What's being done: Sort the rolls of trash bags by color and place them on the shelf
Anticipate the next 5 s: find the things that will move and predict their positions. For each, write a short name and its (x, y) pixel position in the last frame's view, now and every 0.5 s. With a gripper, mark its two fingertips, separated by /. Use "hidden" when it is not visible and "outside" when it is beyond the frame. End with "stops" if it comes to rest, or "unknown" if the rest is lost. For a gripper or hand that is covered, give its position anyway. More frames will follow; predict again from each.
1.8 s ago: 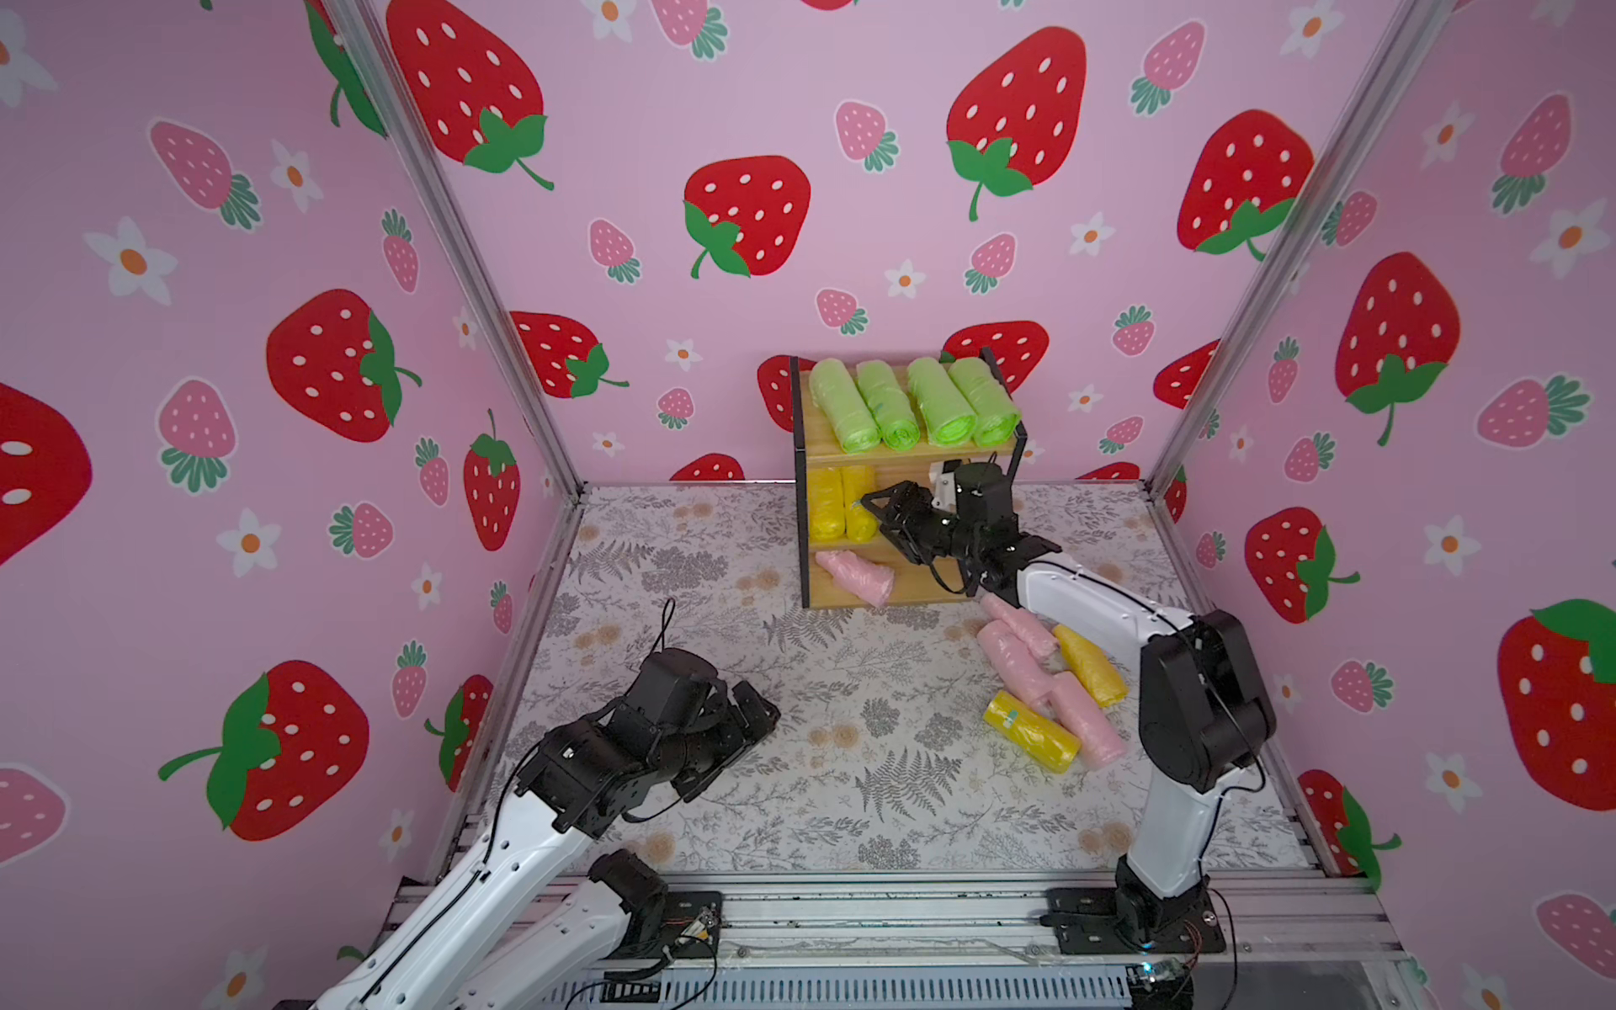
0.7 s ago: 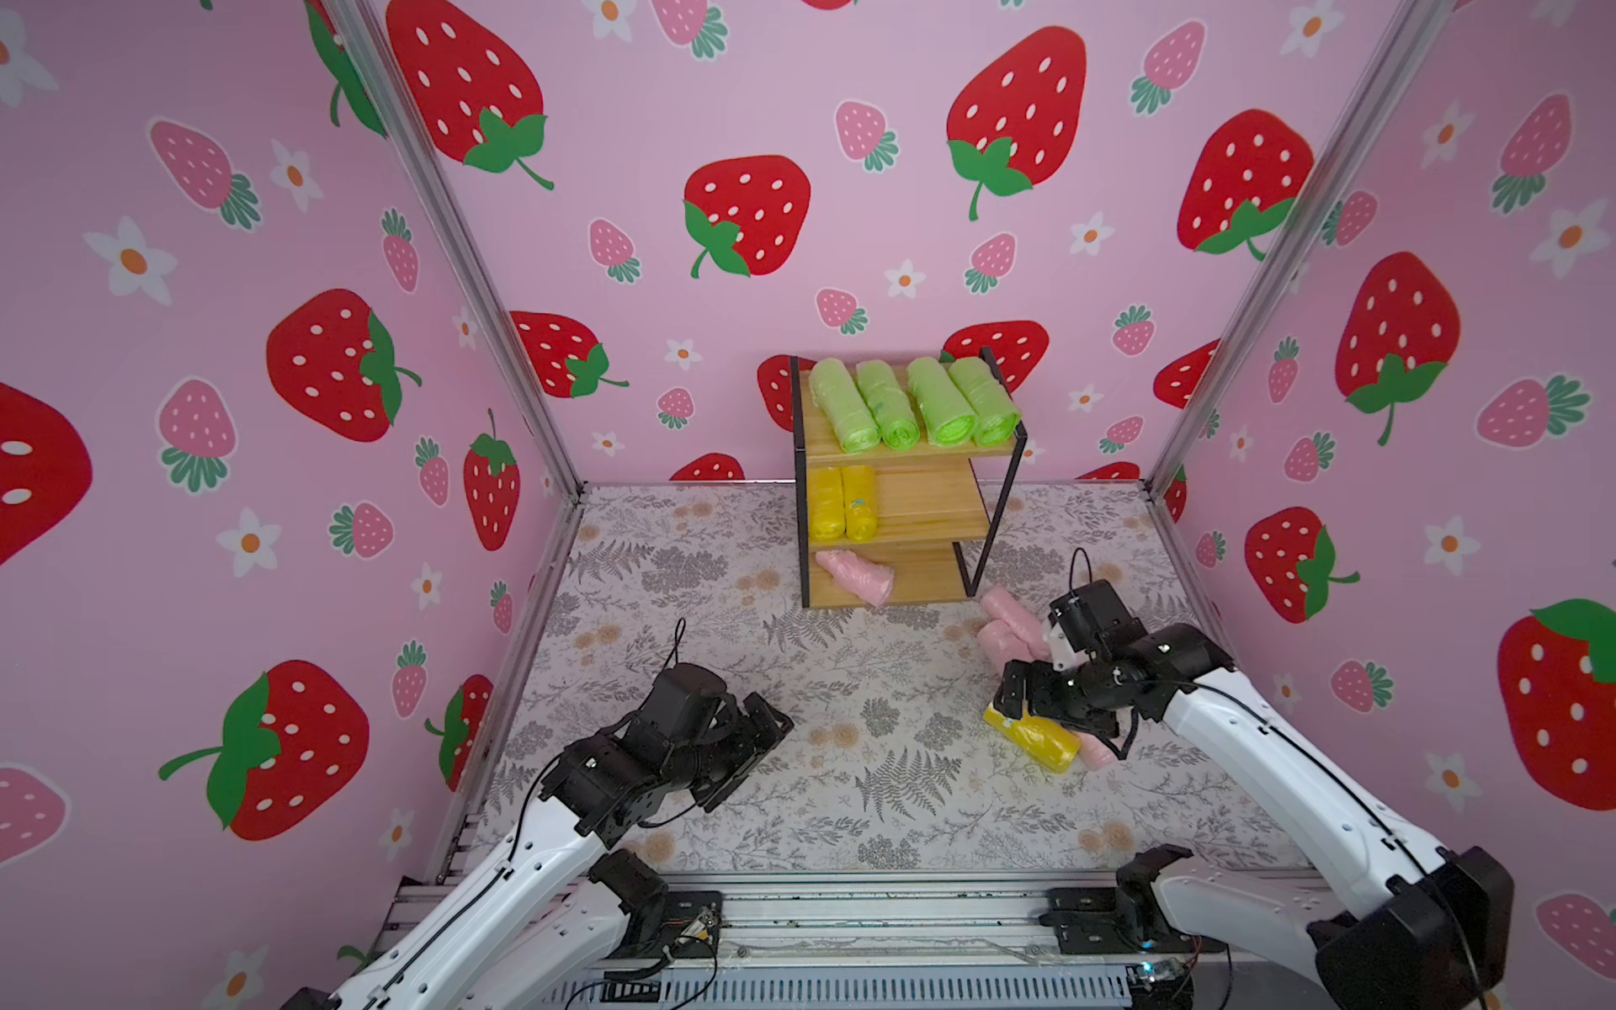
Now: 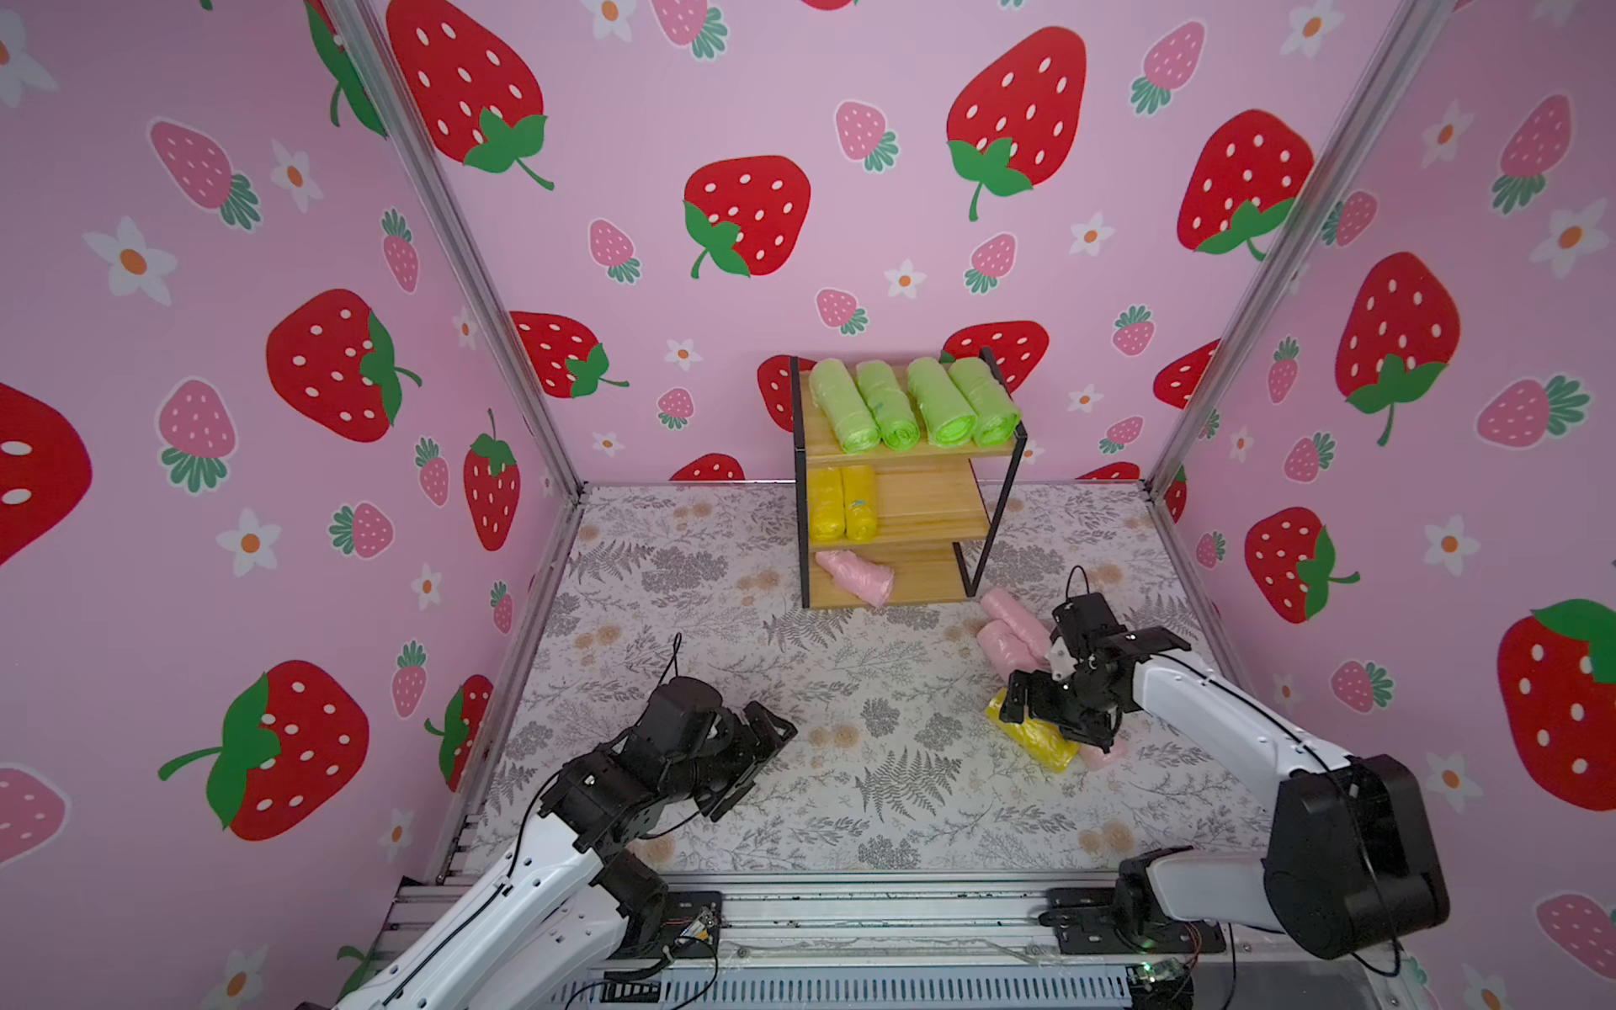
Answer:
yellow trash bag roll: (1030, 732) (1005, 734) (998, 733) (999, 730) (1000, 730) (1004, 706) (980, 662) (912, 692) (882, 698) (872, 699) (846, 697)
robot's left gripper: (753, 779)/(795, 731) (758, 778)/(799, 730) (761, 778)/(802, 730) (762, 778)/(803, 730) (764, 770)/(804, 723) (774, 756)/(814, 711) (840, 697)/(865, 683) (866, 682)/(890, 684) (873, 681)/(893, 678) (875, 680)/(884, 676) (846, 682)/(856, 671)
robot's right gripper: (1000, 717)/(1061, 737) (983, 750)/(1042, 773) (970, 763)/(1027, 775) (984, 754)/(1046, 760) (987, 758)/(1038, 759) (1003, 747)/(1017, 749) (964, 693)/(975, 696) (902, 731)/(911, 731) (873, 739)/(882, 738) (863, 729)/(891, 726) (868, 729)/(908, 724)

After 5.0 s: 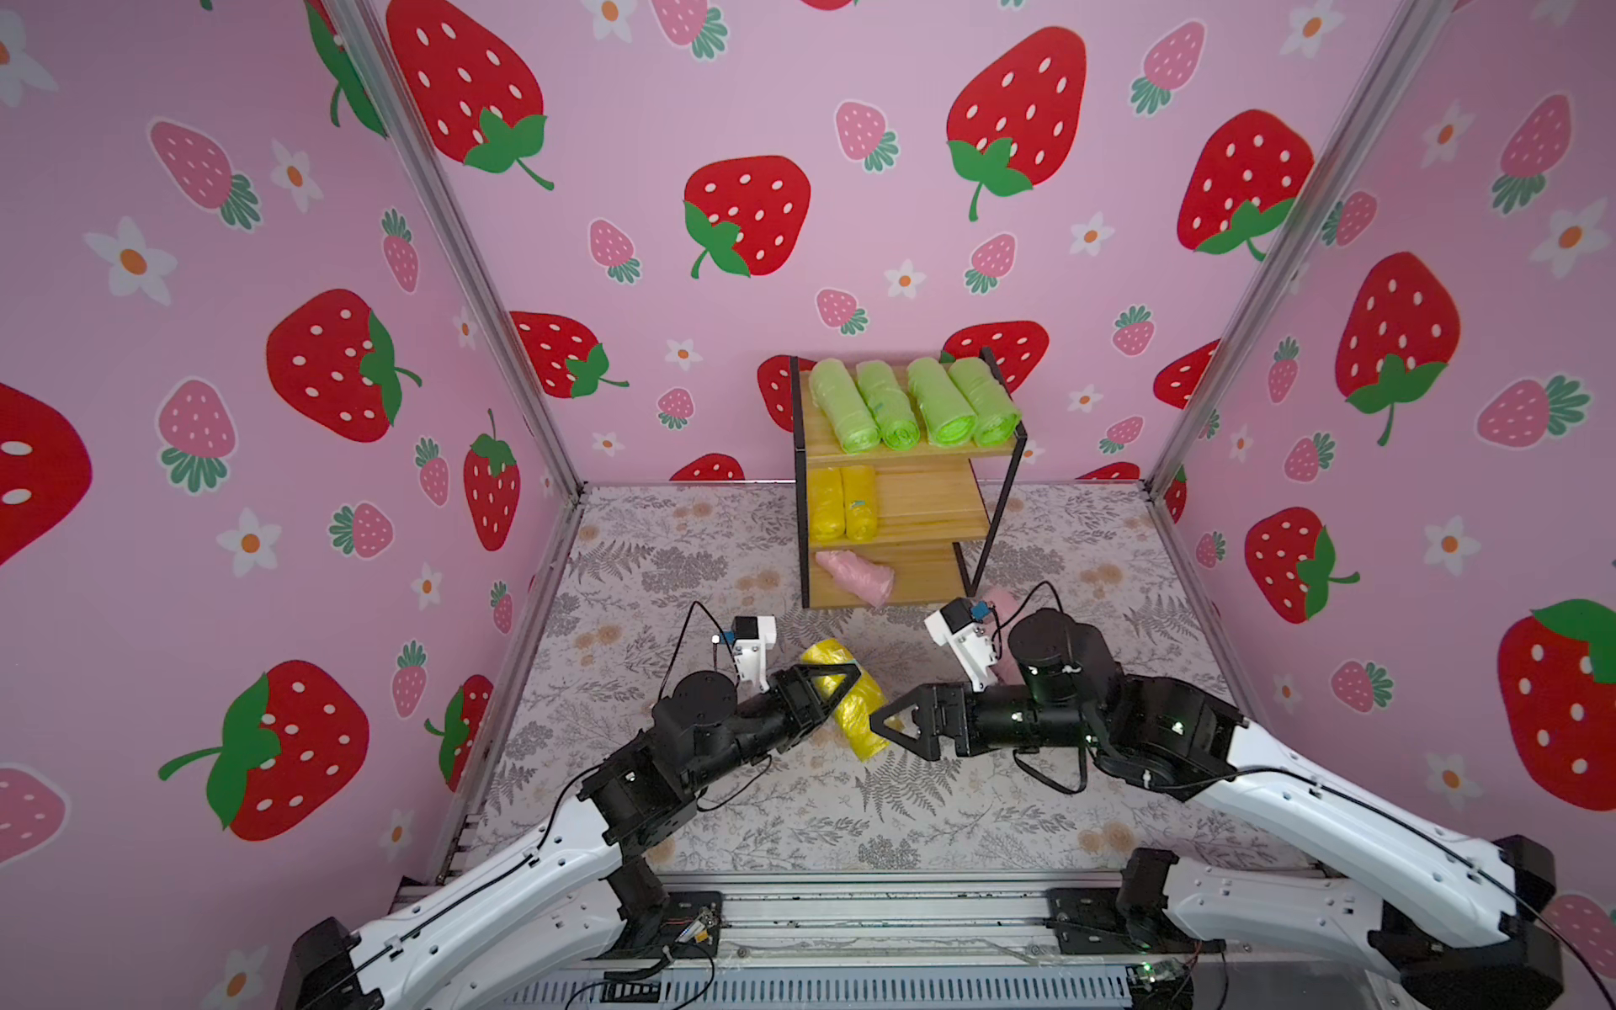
yellow trash bag roll: (846, 697) (844, 695) (859, 644) (879, 576) (900, 507) stops
robot's left gripper: (847, 682)/(857, 671) (843, 680)/(852, 667) (831, 692)/(856, 661) (780, 692)/(815, 663) (772, 695)/(814, 671) (778, 696)/(825, 683) (780, 702)/(831, 692) (783, 708)/(832, 693) (792, 716)/(837, 700) (799, 719)/(845, 701) (810, 722)/(857, 705)
robot's right gripper: (871, 726)/(911, 721) (840, 730)/(877, 727) (861, 721)/(868, 721) (925, 601)/(933, 607) (896, 525)/(902, 534) (887, 505)/(895, 520) (895, 508)/(917, 540) (978, 643)/(1019, 664) (996, 669)/(1048, 677) (987, 687)/(1032, 691) (993, 692)/(1006, 694)

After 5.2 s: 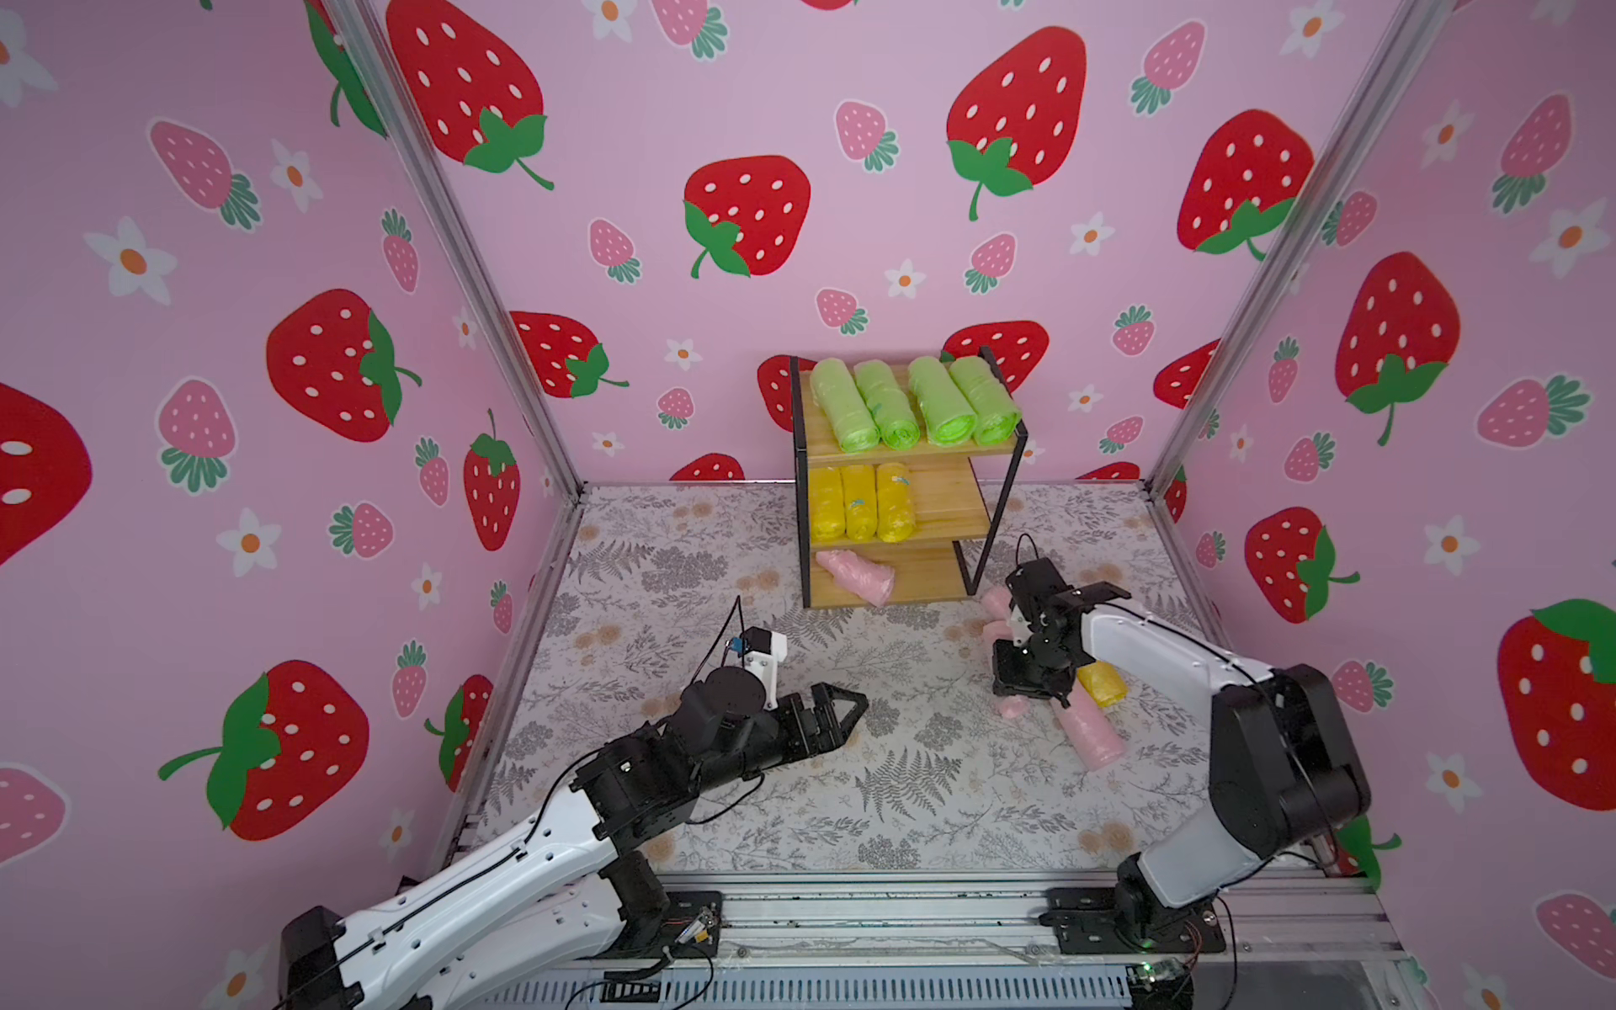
pink trash bag roll: (1005, 667) (986, 674) (966, 682) (947, 689) (949, 694) (906, 707) (892, 696) (885, 692) (900, 680) (920, 626) (916, 579)
robot's left gripper: (817, 719)/(866, 703) (870, 687)/(912, 674) (903, 663)/(935, 649) (934, 659)/(945, 652) (937, 663)/(946, 656) (886, 685)/(895, 673) (870, 678)/(878, 664) (865, 679)/(873, 665) (851, 695)/(875, 655) (786, 698)/(820, 661) (743, 733)/(776, 697)
robot's right gripper: (996, 691)/(1011, 694) (970, 687)/(982, 691) (937, 725)/(946, 726) (932, 723)/(940, 723) (925, 720)/(954, 721) (944, 728)/(975, 738) (896, 727)/(931, 740) (885, 725)/(902, 731) (896, 716)/(908, 721) (921, 634)/(929, 645) (903, 576)/(910, 588)

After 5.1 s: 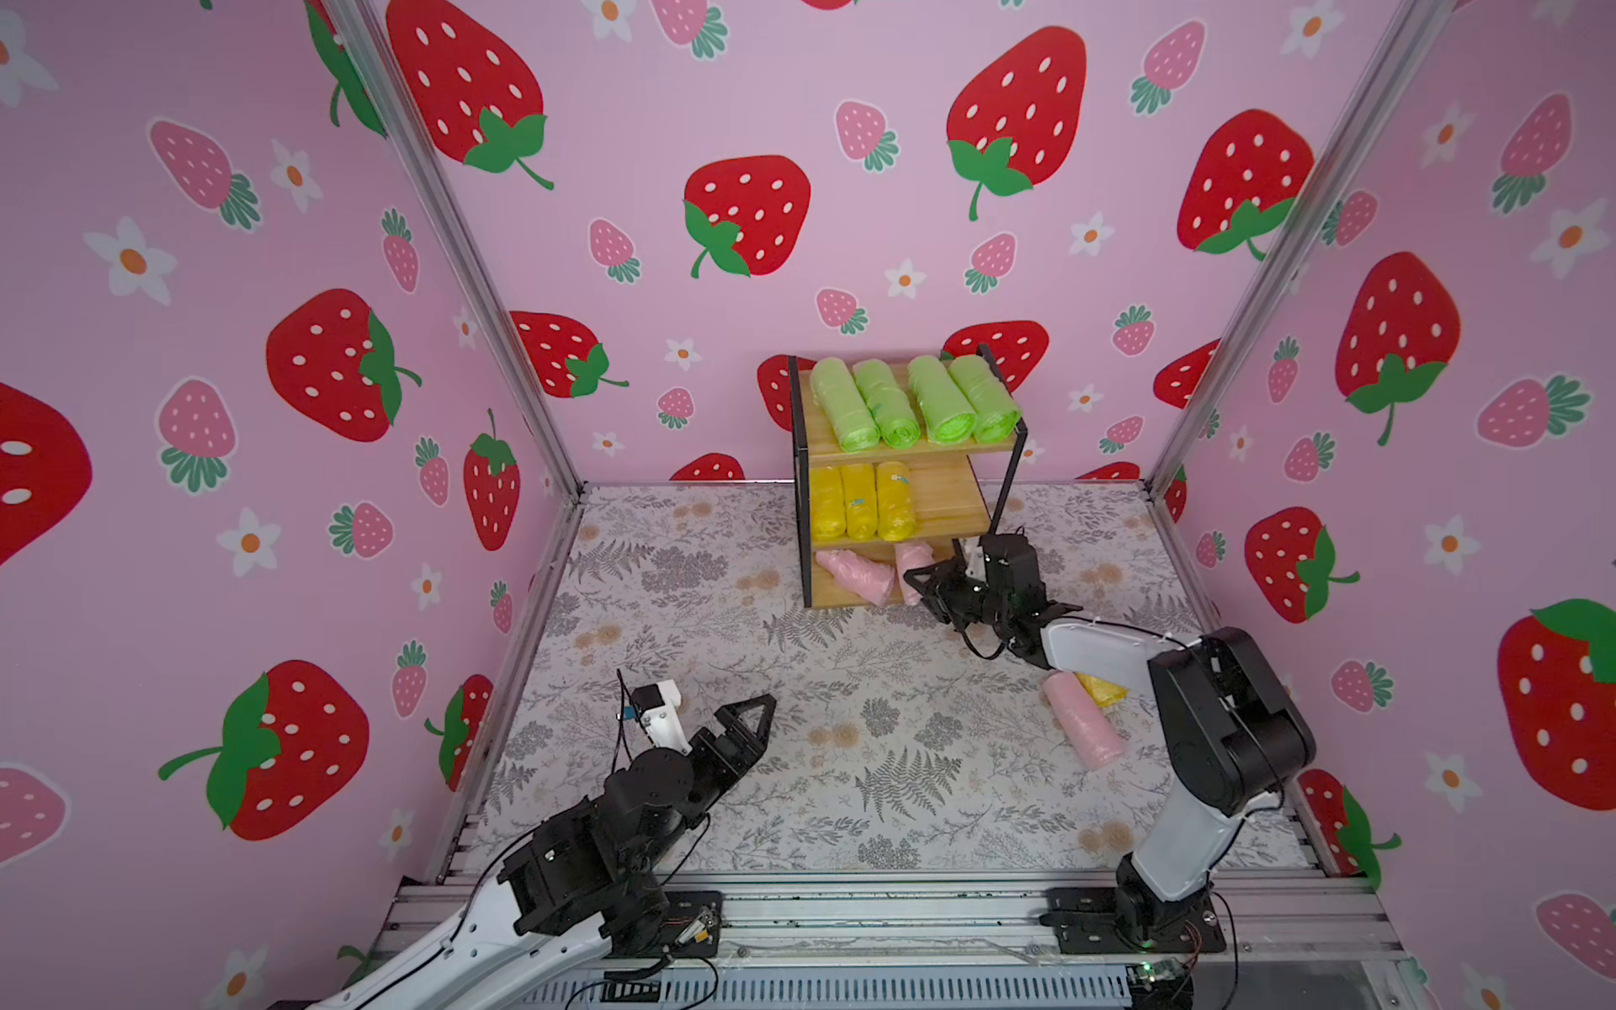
pink trash bag roll: (914, 571) (892, 580) (880, 586) (874, 578) (877, 578) (879, 591) (879, 591) (879, 591) (877, 584) stops
robot's right gripper: (904, 575)/(911, 587) (889, 586)/(895, 599) (872, 600)/(878, 612) (868, 585)/(873, 597) (871, 571)/(882, 603) (887, 610)/(901, 644) (890, 631)/(905, 659) (880, 645)/(882, 651) (873, 608)/(875, 613) (881, 603)/(890, 631) (923, 623)/(955, 647)

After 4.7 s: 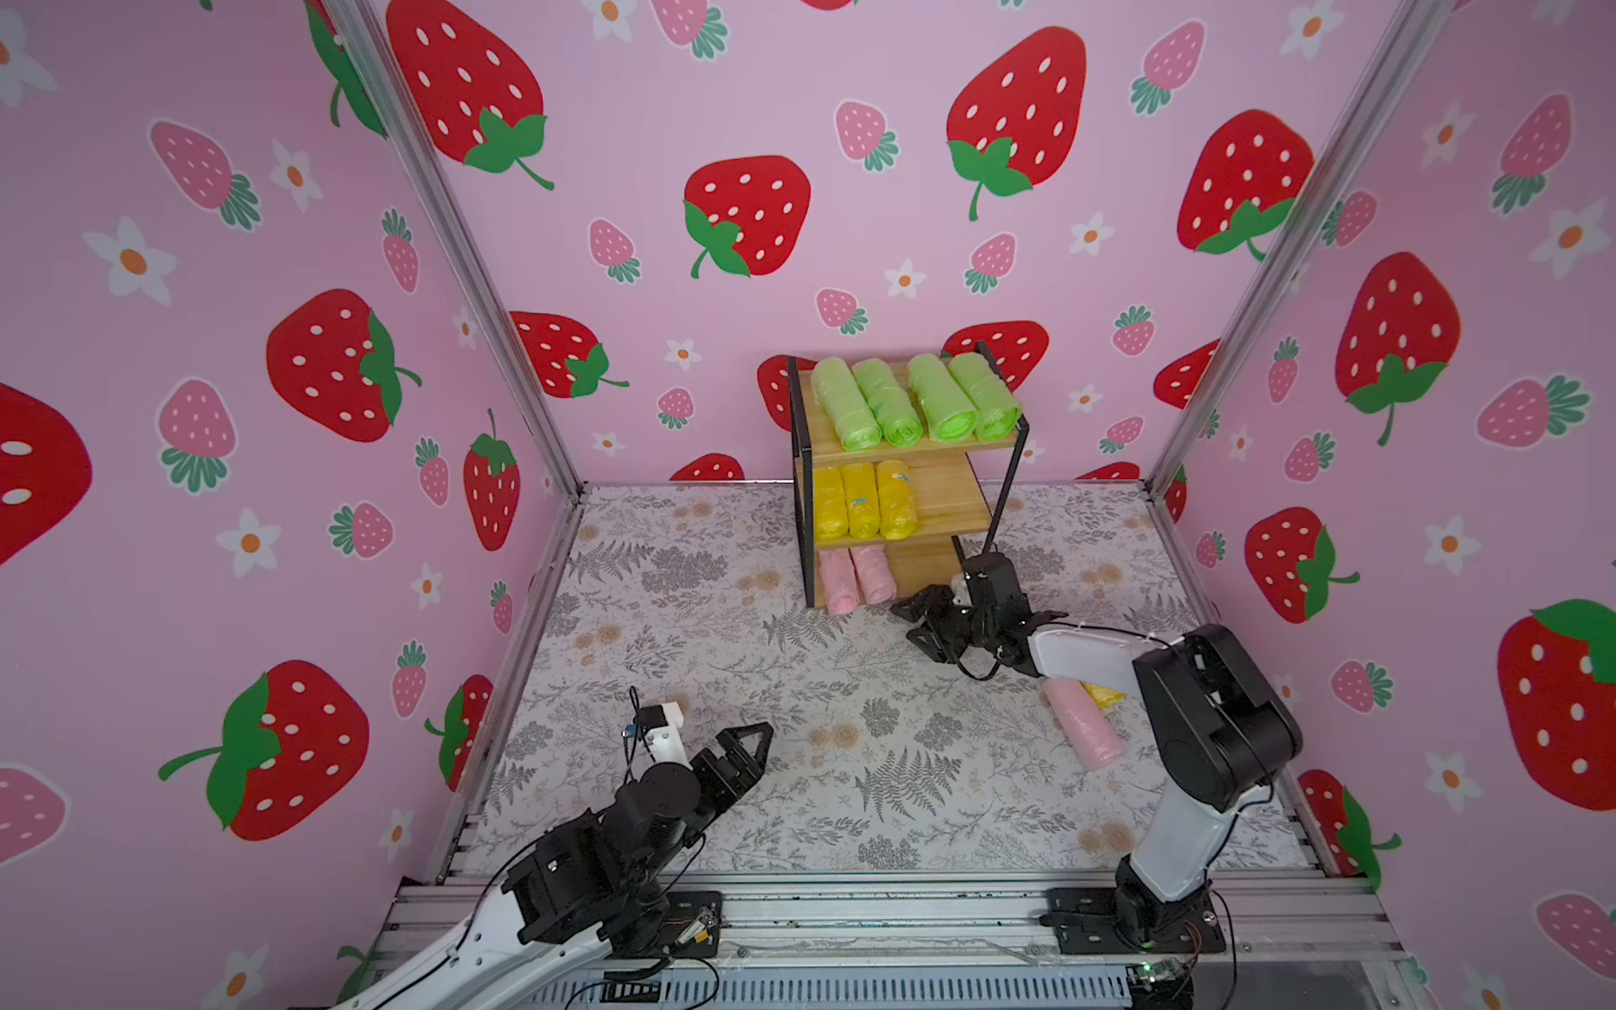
pink trash bag roll: (1018, 621) (1018, 621) (1018, 621) (1018, 623) (1016, 621) (1014, 614) (1011, 607) (1010, 606) (1012, 606) (1013, 602) (1015, 655)
robot's right gripper: (892, 608)/(907, 634) (947, 609)/(1002, 629) (989, 631)/(1046, 632) (994, 637)/(1045, 635) (990, 644)/(1032, 643) (996, 634)/(1037, 643) (991, 620)/(1035, 640) (992, 613)/(1032, 634) (992, 609)/(1032, 624) (1002, 608)/(1016, 613) (1004, 660)/(1020, 667)

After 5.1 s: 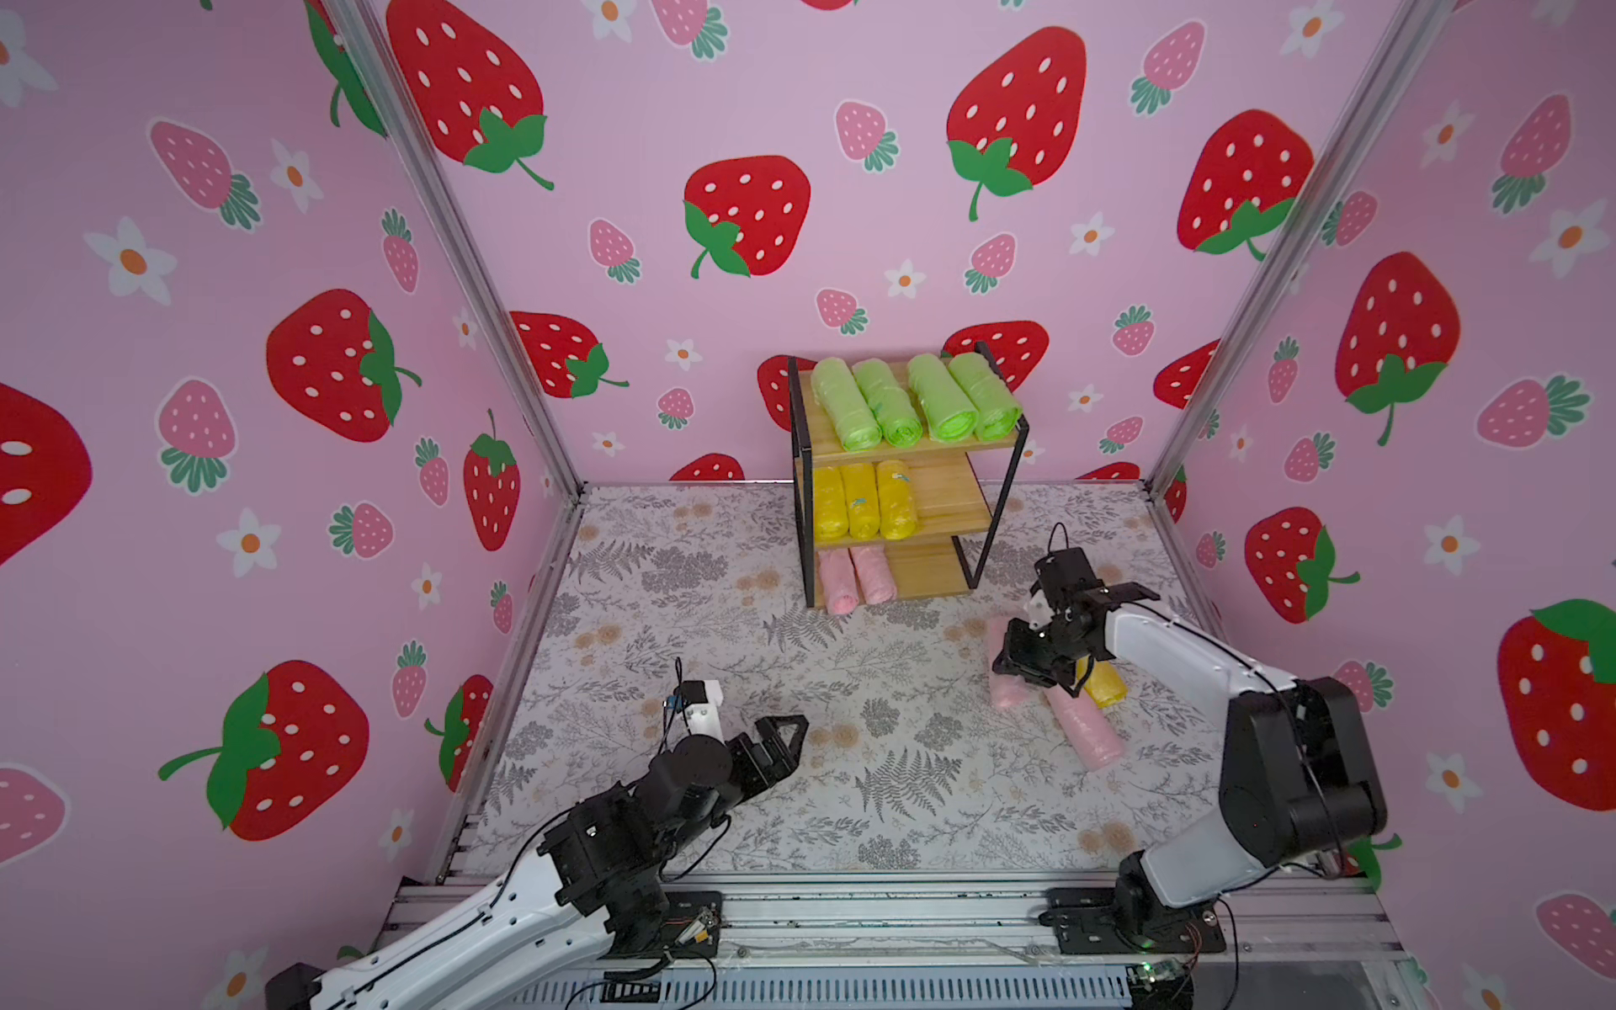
pink trash bag roll: (1015, 669) (920, 694) (857, 708) (834, 734) (826, 742) (819, 741) (812, 740) (808, 738) (808, 739) (861, 717) (924, 616)
robot's left gripper: (761, 748)/(805, 722) (803, 726)/(843, 709) (815, 722)/(850, 706) (812, 720)/(832, 706) (809, 718)/(820, 709) (808, 721)/(818, 710) (790, 721)/(798, 707) (783, 722)/(791, 708) (781, 723)/(789, 708) (760, 747)/(786, 706) (750, 751)/(780, 710)
robot's right gripper: (993, 668)/(1009, 675) (911, 705)/(925, 709) (846, 718)/(858, 719) (827, 753)/(839, 752) (823, 766)/(835, 763) (814, 769)/(849, 761) (832, 763)/(879, 763) (802, 770)/(840, 771) (808, 764)/(820, 765) (865, 738)/(872, 742) (921, 630)/(926, 638)

